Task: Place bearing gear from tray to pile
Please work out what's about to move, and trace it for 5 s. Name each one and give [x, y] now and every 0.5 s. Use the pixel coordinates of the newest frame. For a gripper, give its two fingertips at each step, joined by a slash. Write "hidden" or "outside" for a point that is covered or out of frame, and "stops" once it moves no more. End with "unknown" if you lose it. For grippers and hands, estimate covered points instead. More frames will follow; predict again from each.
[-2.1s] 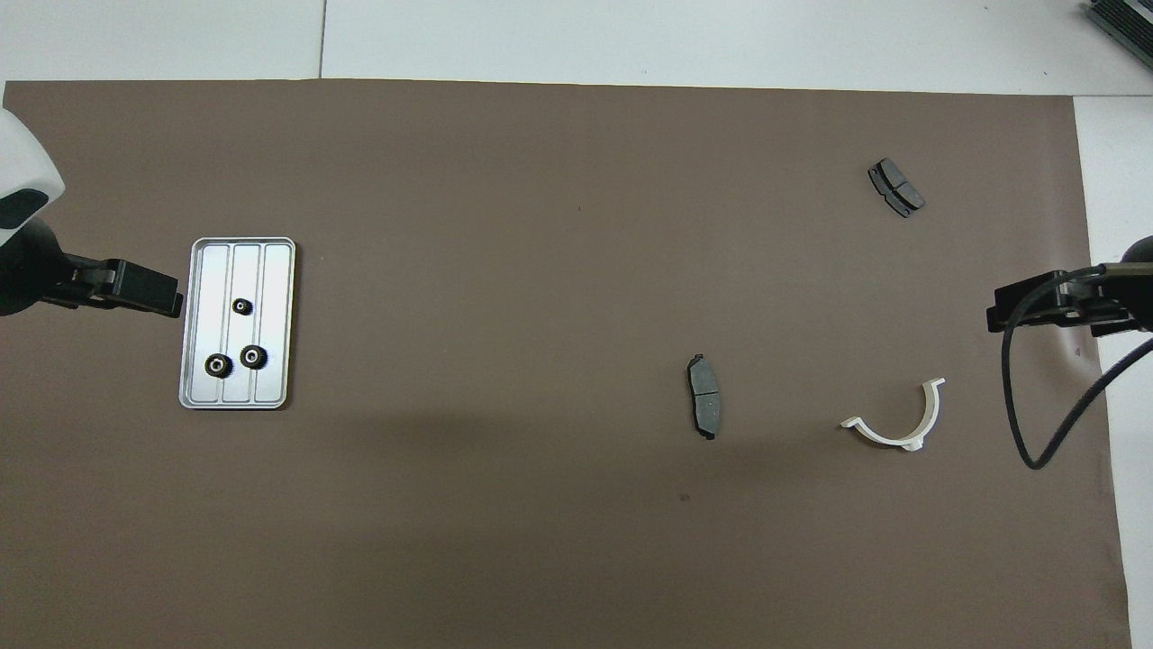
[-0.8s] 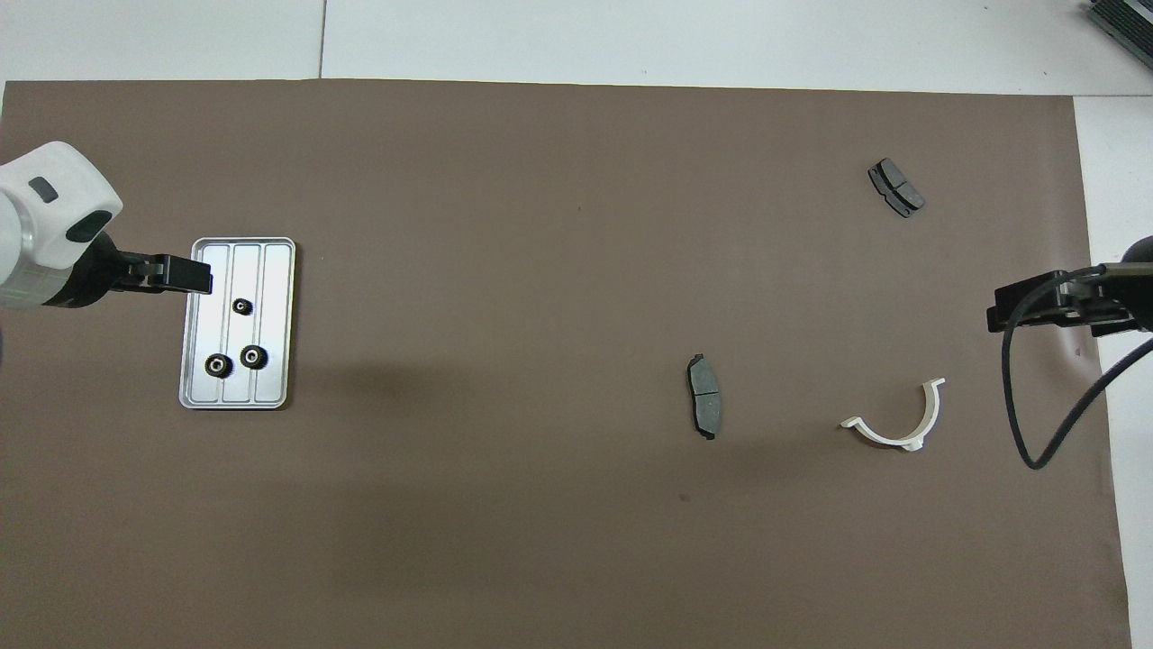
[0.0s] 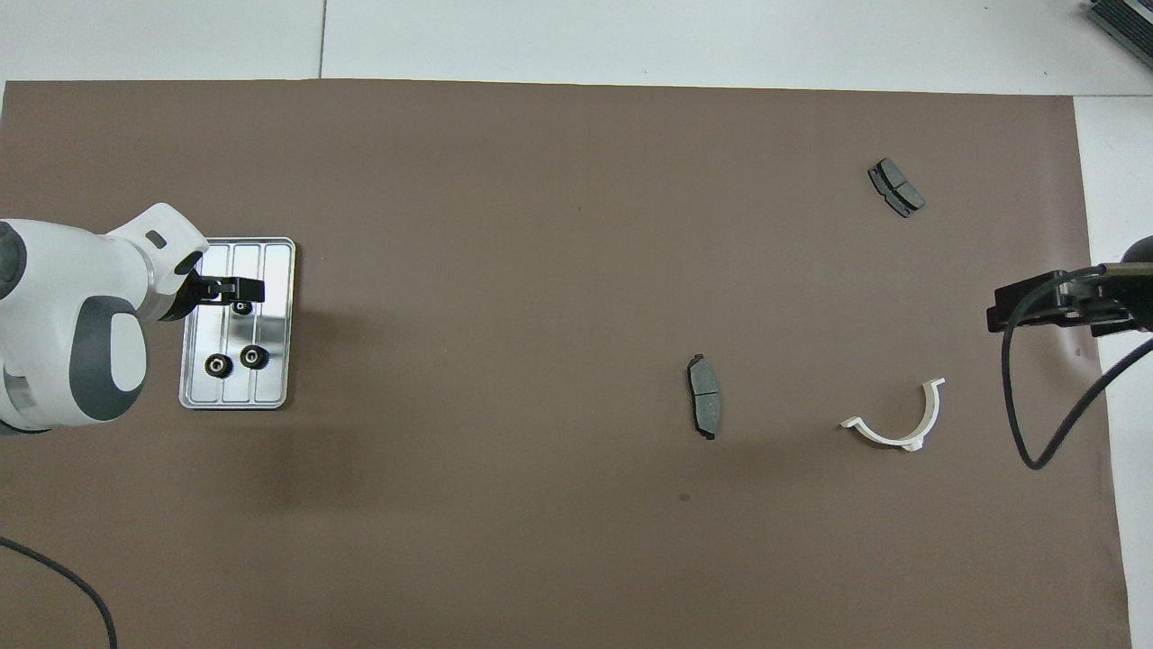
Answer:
small black bearing gear: [241, 306] [241, 306] [241, 306] [244, 295] [307, 285] [465, 293] [546, 279] [574, 275] stops
robot's left gripper: [255, 292]/[190, 294] [250, 296]/[216, 297] [246, 298]/[225, 299] [235, 283]/[219, 284] [318, 273]/[300, 274] [486, 292]/[469, 295] [572, 269]/[557, 275] [577, 262]/[553, 274] [446, 225]/[386, 263] [283, 273]/[216, 295] [264, 338]/[209, 355]
robot's right gripper: [1095, 323]/[997, 319] [1095, 323]/[997, 319] [1095, 323]/[997, 319] [1102, 324]/[1003, 320] [1112, 328]/[1012, 323] [1104, 305]/[1006, 299] [1071, 307]/[980, 301] [995, 284]/[911, 281] [862, 241]/[789, 236] [729, 210]/[661, 210] [645, 206]/[582, 205]

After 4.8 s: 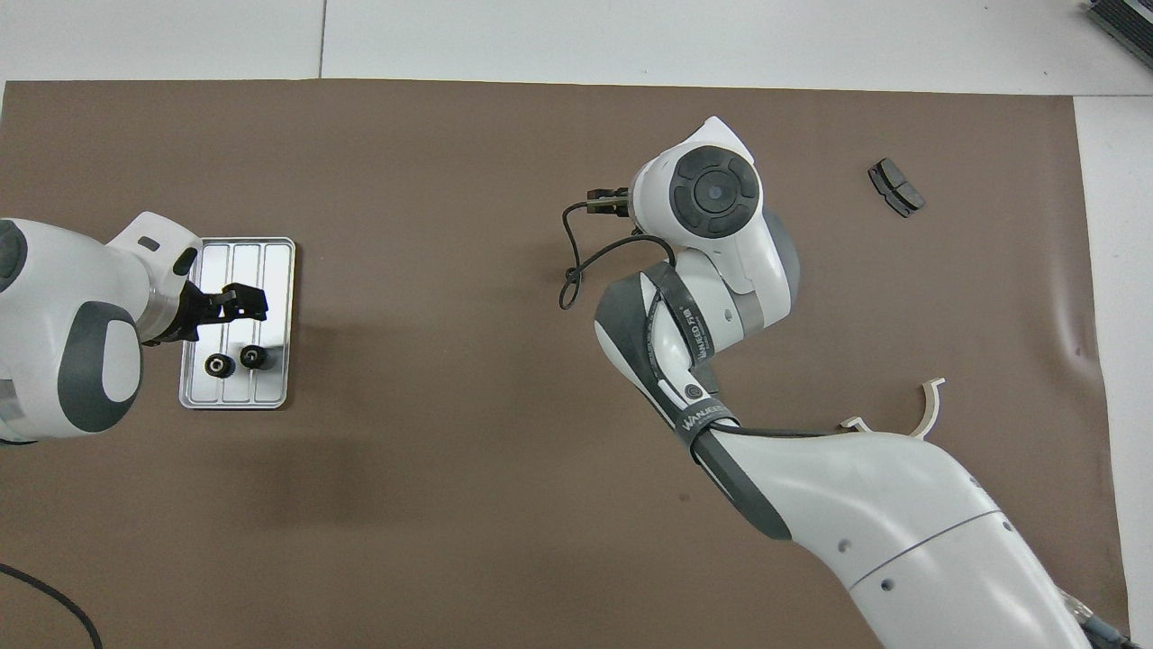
large black bearing gear: [254, 357] [254, 357] [254, 357] [254, 357] [254, 357] [254, 357] [240, 318] [353, 285] [507, 274] [601, 273] [606, 278]
robot's left gripper: [257, 311]/[194, 331] [269, 352]/[222, 366] [271, 342]/[229, 354] [270, 342]/[232, 353] [272, 349]/[237, 360] [266, 352]/[243, 358] [250, 317]/[226, 323] [347, 270]/[321, 276] [547, 278]/[524, 286] [618, 275]/[598, 284] [583, 237]/[527, 269]
robot's right gripper: [676, 202]/[611, 202] [596, 226]/[534, 227] [596, 236]/[546, 238] [594, 250]/[560, 251] [587, 262]/[558, 264] [585, 271]/[561, 272] [583, 273]/[568, 274] [633, 239]/[617, 239] [787, 198]/[771, 199] [901, 223]/[884, 224] [916, 230]/[871, 233]

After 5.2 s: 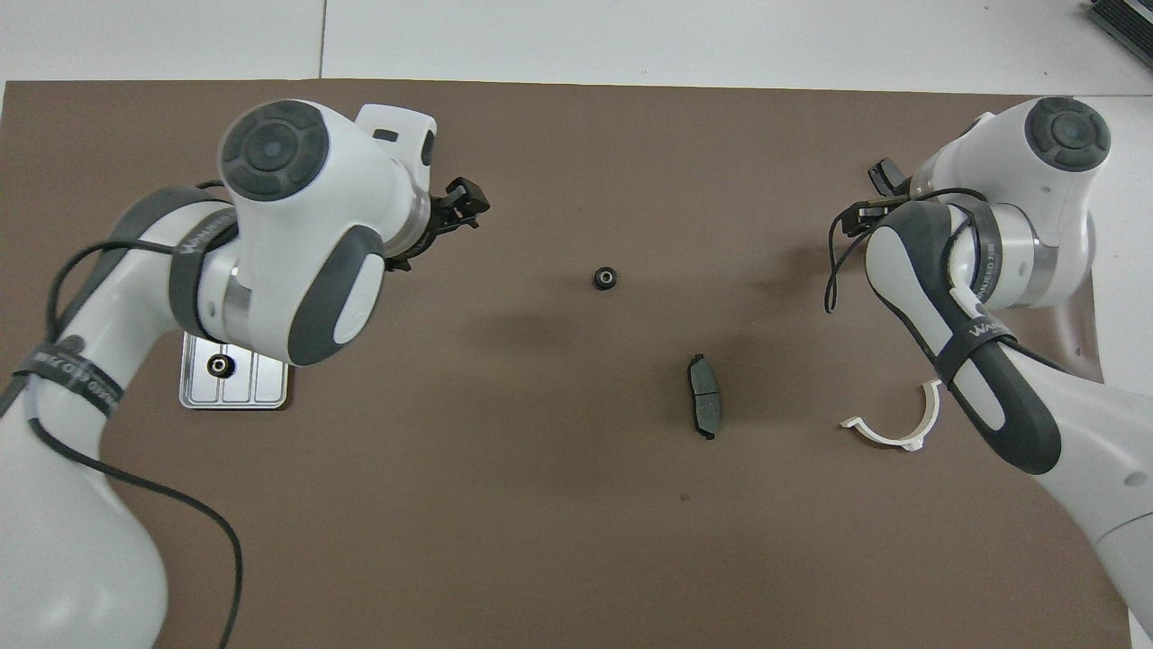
large black bearing gear: [605, 278] [605, 278] hidden hidden hidden hidden hidden hidden hidden [825, 204] [825, 204]
large black bearing gear: [220, 366] [220, 366] [220, 366] [220, 366] [220, 366] [211, 348] [329, 309] [504, 273] [592, 267] [606, 273] hidden
robot's left gripper: [472, 219]/[411, 259] [287, 278]/[222, 305] [243, 321]/[181, 344] [243, 345]/[193, 364] [240, 363]/[205, 376] [227, 349]/[204, 356] [317, 295]/[292, 298] [537, 272]/[514, 278] [605, 269]/[584, 276] [605, 241]/[555, 259] [442, 209]/[372, 221]
robot's right gripper: [906, 225]/[855, 228] [733, 218]/[682, 219] [633, 257]/[581, 260] [635, 270]/[590, 273] [625, 269]/[602, 271] [662, 252]/[639, 253] [794, 206]/[770, 208] [846, 196]/[823, 197] [852, 193]/[811, 197] [745, 198]/[705, 202] [651, 231]/[606, 233]

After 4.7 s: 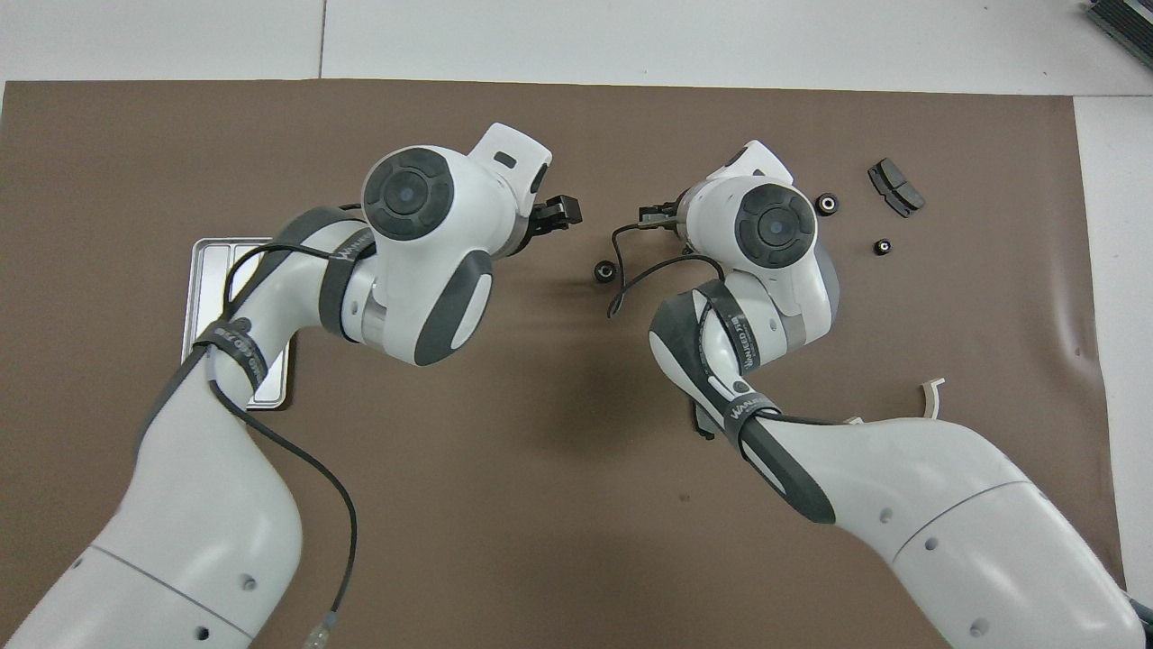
large black bearing gear: [605, 272] hidden hidden hidden hidden hidden hidden hidden [805, 270] stops
robot's left gripper: [558, 218]/[496, 237] [344, 220]/[269, 224] [182, 256]/[95, 258] [145, 304]/[42, 299] [118, 307]/[12, 304] [84, 311]/outside stops
robot's right gripper: [698, 210]/[656, 212] [625, 255]/[580, 258] [622, 276]/[588, 279] [620, 274]/[597, 276] [622, 274]/[600, 275] [679, 245]/[657, 247] [791, 226]/[768, 227] [834, 252]/[811, 252] [842, 268]/[798, 265] [906, 266]/[838, 257] [976, 277]/[896, 260]

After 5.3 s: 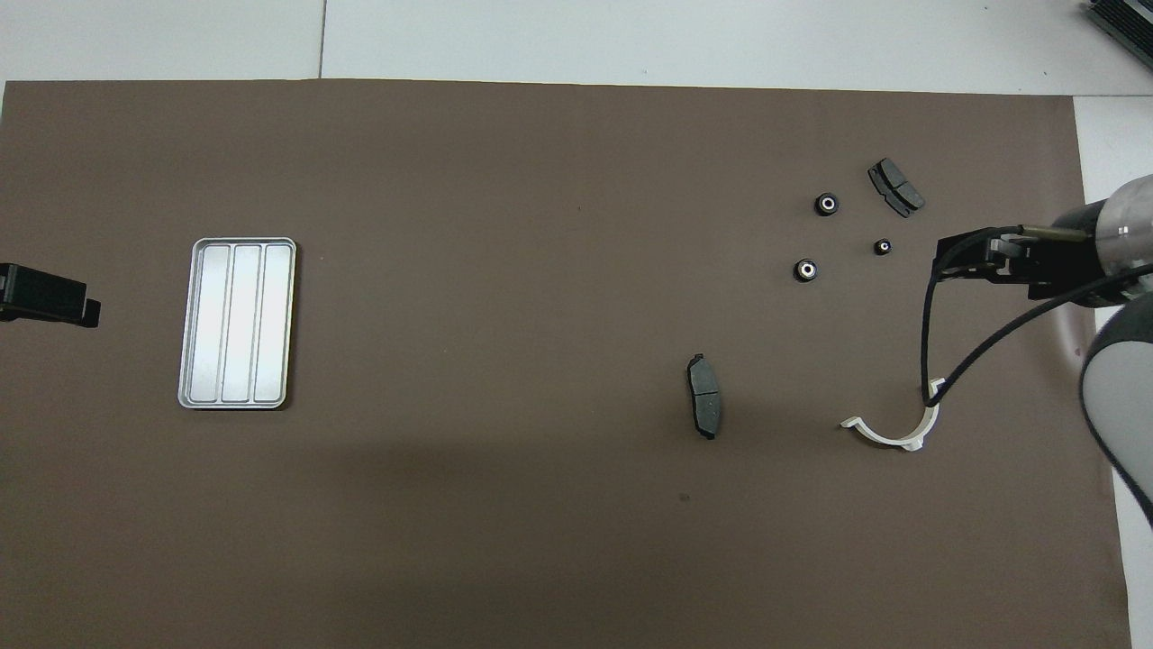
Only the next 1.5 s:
robot's right gripper: [1034, 286]/[943, 269] [1141, 279]/[1050, 264] outside/[1087, 264] outside/[1069, 287]

